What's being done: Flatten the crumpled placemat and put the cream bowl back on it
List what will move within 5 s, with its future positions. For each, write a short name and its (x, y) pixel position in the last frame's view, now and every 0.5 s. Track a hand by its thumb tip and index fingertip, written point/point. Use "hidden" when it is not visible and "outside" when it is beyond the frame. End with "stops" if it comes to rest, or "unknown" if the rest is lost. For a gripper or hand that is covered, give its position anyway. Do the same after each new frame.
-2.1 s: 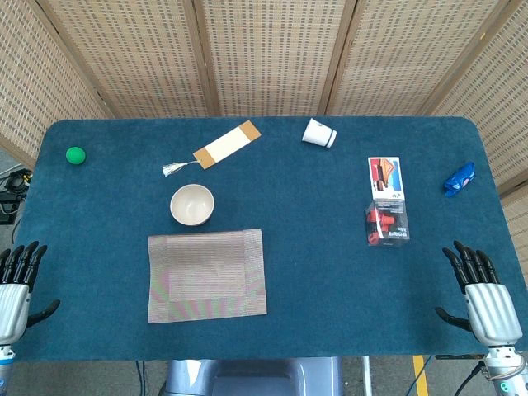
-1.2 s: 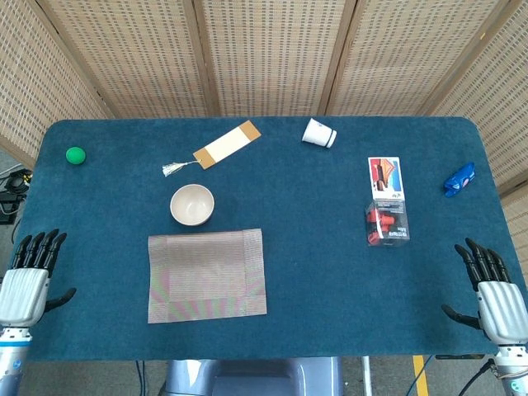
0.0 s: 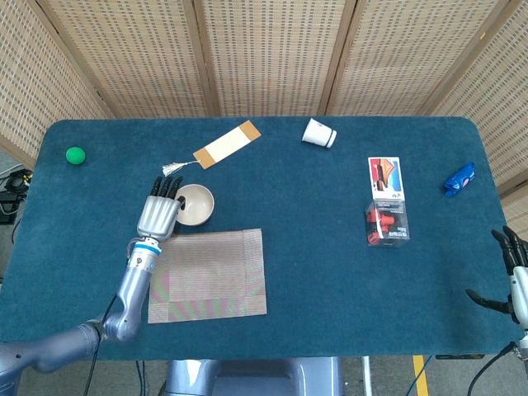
cream bowl: (192, 205) (197, 200) (171, 195) (121, 192) (109, 211) (105, 224) stops
left robot hand: (177, 221)/(182, 206) (186, 219)/(191, 210) (157, 206)/(159, 198) (109, 207)/(111, 197) (96, 224)/(97, 215) (97, 243)/(101, 225) (100, 264)/(106, 227) (141, 309)/(154, 279) (135, 318)/(147, 295) (138, 322)/(148, 300) (150, 318)/(157, 306)
right robot hand: (467, 291)/(493, 231) (469, 290)/(497, 230) (468, 293)/(494, 233) (464, 296)/(488, 235) (460, 298)/(484, 237) (456, 303)/(478, 241) (452, 307)/(474, 244) stops

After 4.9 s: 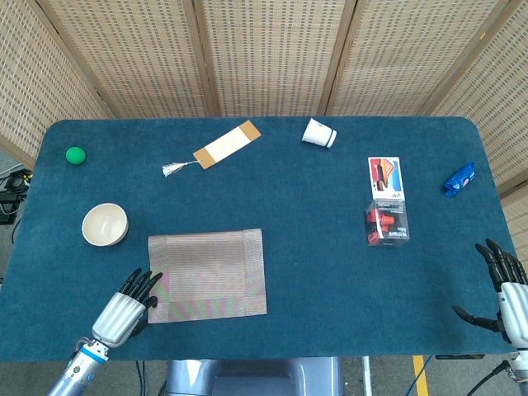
brown woven placemat: (206, 276) (209, 275) (209, 275) (209, 273) (207, 271) (205, 260) (206, 244) (208, 238) (207, 243) stops
left robot hand: (148, 318)/(155, 305) (158, 318)/(164, 309) (160, 318)/(163, 312) (163, 304)/(166, 299) (175, 255)/(178, 250) (186, 201)/(189, 196) (180, 171)/(182, 165) (171, 166)/(173, 152) (167, 174)/(169, 139) (147, 200)/(147, 152) (106, 252)/(100, 201)
right robot hand: (454, 308)/(477, 245) (455, 308)/(478, 245) (454, 309)/(477, 246) (456, 308)/(478, 245) (464, 302)/(489, 241) (476, 293)/(507, 234) (479, 290)/(511, 232) (478, 290)/(509, 233) (474, 292)/(502, 235) (464, 296)/(488, 238) (454, 300)/(471, 241)

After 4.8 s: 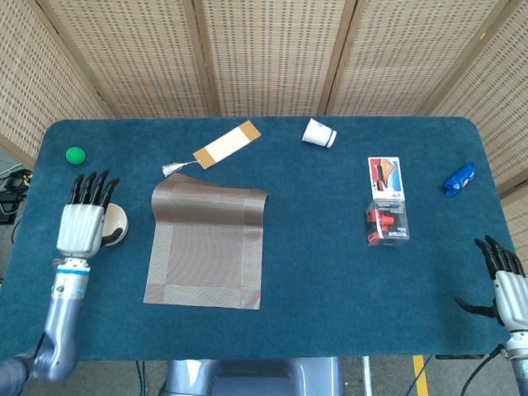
left robot hand: (121, 230)/(117, 180) (82, 284)/(73, 233) (78, 288)/(68, 238) (75, 286)/(65, 237) (78, 288)/(70, 238) stops
right robot hand: (455, 299)/(476, 240) (451, 303)/(464, 242) (415, 299)/(402, 252) (359, 326)/(338, 299) (321, 332)/(297, 300) (296, 326)/(273, 294) (275, 322)/(252, 286) (264, 318)/(240, 277) (258, 313)/(236, 273) (250, 308)/(232, 273) (248, 301)/(238, 281)

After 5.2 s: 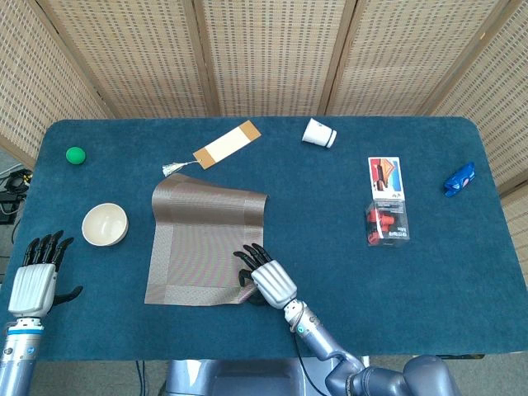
brown woven placemat: (206, 244) (209, 245) (212, 246) (222, 248) (245, 248) (269, 243) (286, 240) (299, 239) stops
left robot hand: (82, 288)/(73, 239) (82, 288)/(73, 239) (82, 287)/(73, 240) (82, 287)/(73, 240) (83, 288)/(75, 240) (84, 289)/(76, 241) (84, 288)/(75, 241) (84, 287)/(75, 240) (96, 279)/(90, 232) (123, 259)/(125, 216) (157, 244)/(167, 202)
right robot hand: (248, 299)/(243, 285) (248, 298)/(245, 288) (254, 297)/(251, 288) (271, 293)/(268, 282) (309, 281)/(304, 269) (343, 269)/(338, 256) (364, 259)/(359, 246) (382, 250)/(375, 232) (405, 254)/(400, 221) (437, 265)/(450, 217) (454, 270)/(479, 214)

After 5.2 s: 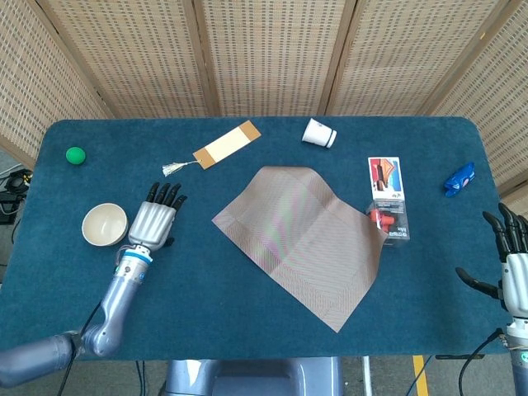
brown woven placemat: (303, 239) (303, 239) (303, 239) (304, 239) (310, 240) (309, 240) (309, 240) (307, 242) (296, 249) (284, 260) (280, 269)
left robot hand: (173, 239)/(186, 197) (202, 224)/(217, 188) (217, 223)/(229, 191) (224, 222)/(234, 198) (235, 219)/(243, 203) (232, 219)/(239, 206) (230, 219)/(237, 207) (228, 227)/(234, 216) (210, 250)/(215, 241) (203, 281)/(208, 273) (205, 309)/(212, 301)
right robot hand: (457, 270)/(484, 214) (463, 267)/(494, 211) (468, 265)/(502, 209) (466, 265)/(501, 208) (464, 266)/(499, 209) (464, 266)/(499, 210) (463, 267)/(497, 210) (461, 268)/(494, 211) (455, 272)/(486, 215) (449, 277)/(477, 220) (447, 279)/(474, 221)

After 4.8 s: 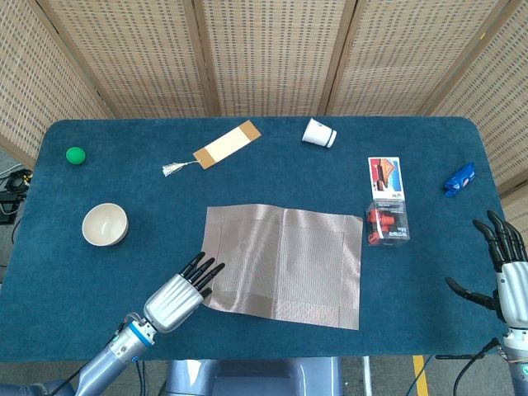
cream bowl: (105, 224) (105, 224) (105, 224) (105, 224) (105, 224) (105, 224) (105, 224) (112, 223) (122, 220) (172, 218) (245, 249)
brown woven placemat: (281, 266) (277, 273) stops
left robot hand: (205, 299)/(210, 291) (206, 323)/(214, 317) (200, 322)/(221, 303) (174, 303)/(195, 273) (130, 272)/(141, 243) (105, 251)/(110, 232) (101, 247)/(104, 236) (105, 246)/(107, 240) (111, 243)/(113, 237) (156, 240)/(159, 234) (228, 266)/(232, 260)
right robot hand: (447, 279)/(474, 221) (447, 279)/(474, 220) (445, 281)/(472, 222) (443, 283)/(468, 224) (440, 284)/(462, 225) (439, 283)/(460, 225) (438, 283)/(459, 225) (439, 283)/(460, 225) (438, 284)/(460, 225) (442, 282)/(466, 224) (449, 279)/(476, 220)

